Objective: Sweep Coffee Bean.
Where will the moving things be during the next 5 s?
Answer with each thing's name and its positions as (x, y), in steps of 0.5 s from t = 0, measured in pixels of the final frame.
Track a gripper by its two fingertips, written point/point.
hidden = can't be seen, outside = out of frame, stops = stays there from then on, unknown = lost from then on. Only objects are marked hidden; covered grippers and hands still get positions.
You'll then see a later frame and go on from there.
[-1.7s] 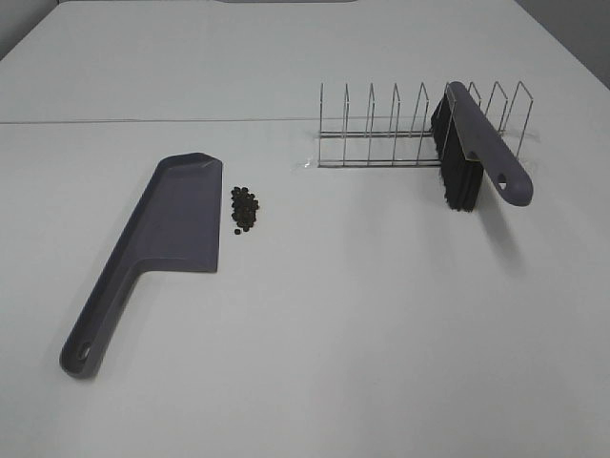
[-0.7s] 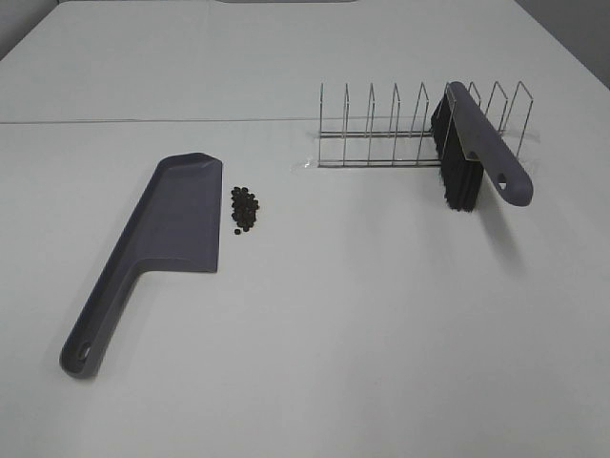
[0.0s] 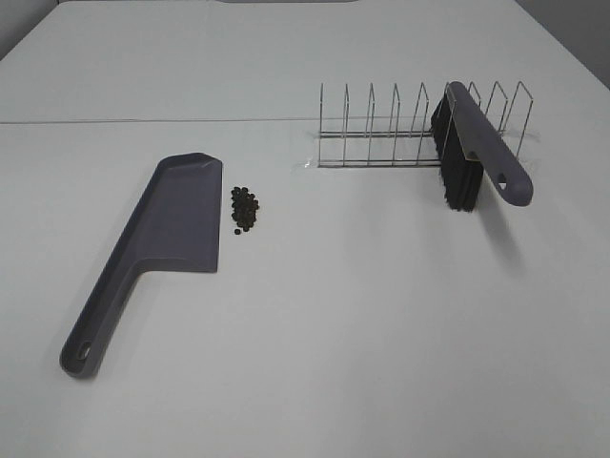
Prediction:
left gripper: outside outside outside outside outside outside outside outside outside (72, 264)/(141, 271) (85, 271)/(151, 279)

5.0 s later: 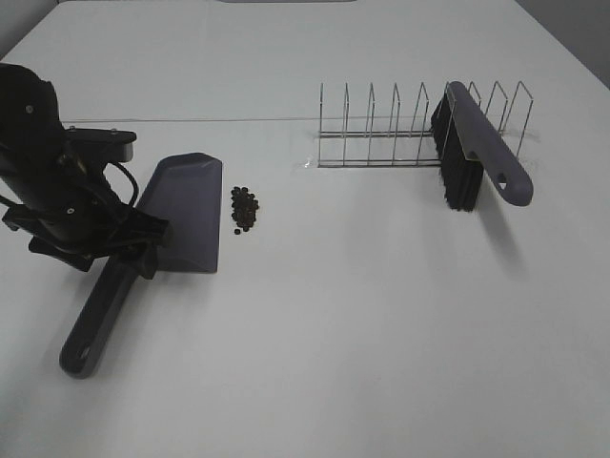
gray dustpan: (157, 241) (157, 241) (159, 242) (160, 238) (136, 151) (102, 98) stops
left gripper: (85, 271)/(151, 279) (89, 284)/(153, 294) (96, 286)/(144, 294) (100, 282)/(133, 289) (72, 202)/(111, 209) (34, 155)/(76, 162) stops
right gripper: outside outside outside outside outside outside outside (576, 63)/(608, 63) (514, 74)/(566, 72) (478, 98)/(530, 99) (456, 120)/(504, 123)

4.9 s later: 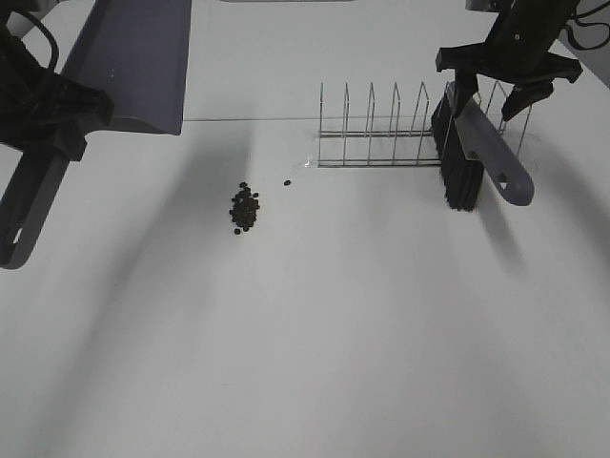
gray dustpan: (103, 97) (103, 97) (103, 97) (103, 97) (105, 108) (112, 135) (118, 163) (121, 211) (135, 238) (144, 245) (146, 245)
gray brush with black bristles: (473, 149) (473, 149) (477, 149) (482, 147) (484, 139) (482, 130) (481, 121) (453, 151) (407, 193) (383, 202) (360, 200)
left gripper: (35, 154)/(78, 161) (35, 154)/(78, 161) (35, 154)/(78, 161) (35, 154)/(78, 161) (37, 163)/(80, 171) (42, 187)/(83, 195) (48, 210)/(87, 218) (51, 251)/(88, 260) (68, 277)/(102, 286) (83, 288)/(116, 296) (85, 289)/(118, 297)
right gripper: (456, 117)/(505, 121) (456, 128)/(500, 128) (457, 138)/(494, 135) (457, 142)/(492, 137) (455, 136)/(492, 130) (447, 129)/(487, 120) (438, 121)/(481, 111) (411, 155)/(453, 142) (372, 195)/(407, 184) (348, 202)/(383, 193) (324, 203)/(359, 193)

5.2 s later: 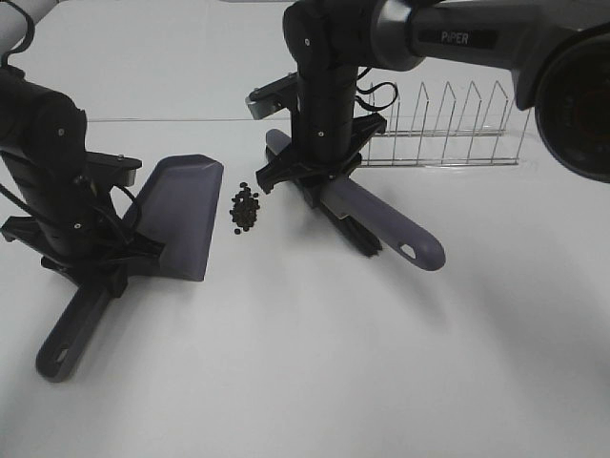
gray dustpan: (147, 245) (147, 245) (147, 245) (147, 245) (143, 250) (142, 252) (140, 254) (136, 257) (132, 260) stops
gray brush with black bristles: (349, 201) (281, 217) (274, 184) (275, 152) (271, 202) (220, 220) (219, 222) (246, 223) (273, 225) (244, 211) (247, 196)
pile of coffee beans: (245, 208) (224, 214) (198, 225) (174, 235) (172, 237) (156, 239) (150, 241) (153, 244) stops
left gripper: (86, 289)/(119, 297) (86, 289)/(119, 297) (86, 289)/(119, 297) (86, 289)/(119, 297) (82, 295)/(115, 303) (80, 297)/(113, 305) (77, 299)/(110, 308) (73, 303)/(106, 312) (68, 307)/(102, 315) stops
right gripper: (313, 205)/(347, 196) (243, 215)/(278, 205) (238, 184)/(275, 174) (241, 154)/(280, 143) (240, 197)/(278, 188) (195, 210)/(229, 205) (193, 212)/(227, 206) (218, 214)/(253, 208) (242, 217)/(278, 210) (213, 202)/(250, 196) (213, 188)/(253, 182)

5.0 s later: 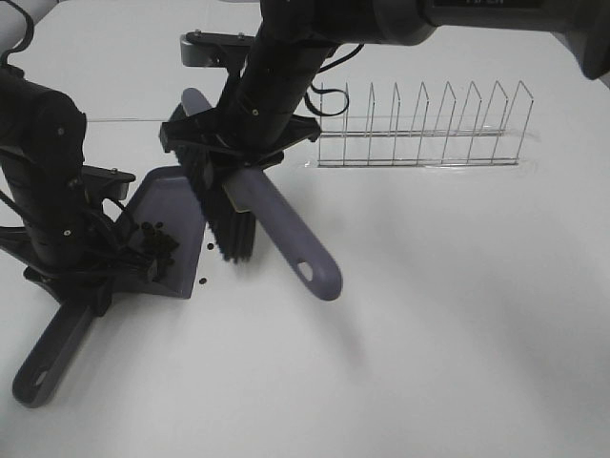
gray brush with black bristles: (247, 196) (275, 245) (197, 263) (304, 218) (410, 173) (509, 133) (515, 166) (521, 200) (518, 191) (511, 182) (501, 179)
pile of coffee beans: (155, 247) (154, 247) (141, 245) (141, 244) stops
right gripper: (213, 188)/(253, 182) (241, 237)/(278, 229) (164, 251)/(199, 244) (267, 211)/(306, 202) (371, 171)/(412, 160) (468, 136)/(512, 123) (477, 165)/(519, 154) (486, 194)/(525, 184) (484, 184)/(524, 176) (478, 175)/(517, 168) (471, 172)/(509, 166)

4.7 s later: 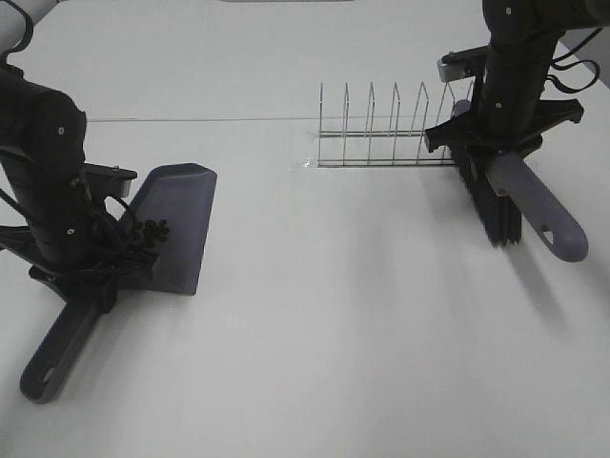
gray dustpan: (137, 258) (137, 258) (137, 258) (139, 254) (147, 244) (180, 247) (214, 250) (241, 253) stops
gray brush with black bristles: (507, 184) (495, 174) (483, 165) (474, 158) stops
pile of coffee beans: (142, 239) (142, 239) (142, 239) (143, 236) (148, 228) (178, 232) (208, 236) (233, 241) stops
left gripper: (72, 304)/(106, 313) (72, 304)/(106, 313) (72, 304)/(106, 313) (74, 300)/(107, 308) (82, 289)/(116, 297) (115, 292)/(150, 300) (149, 295)/(184, 303) (177, 294)/(217, 301) (134, 236)/(195, 246) (54, 142)/(125, 163) outside
right gripper: (476, 177)/(514, 171) (468, 167)/(504, 161) (460, 157)/(495, 152) (454, 138)/(496, 135) (454, 107)/(514, 106) (456, 106)/(520, 105) (459, 105)/(525, 104) (461, 106)/(530, 104) (463, 114)/(534, 112) (464, 123)/(535, 120) (496, 128)/(562, 125)

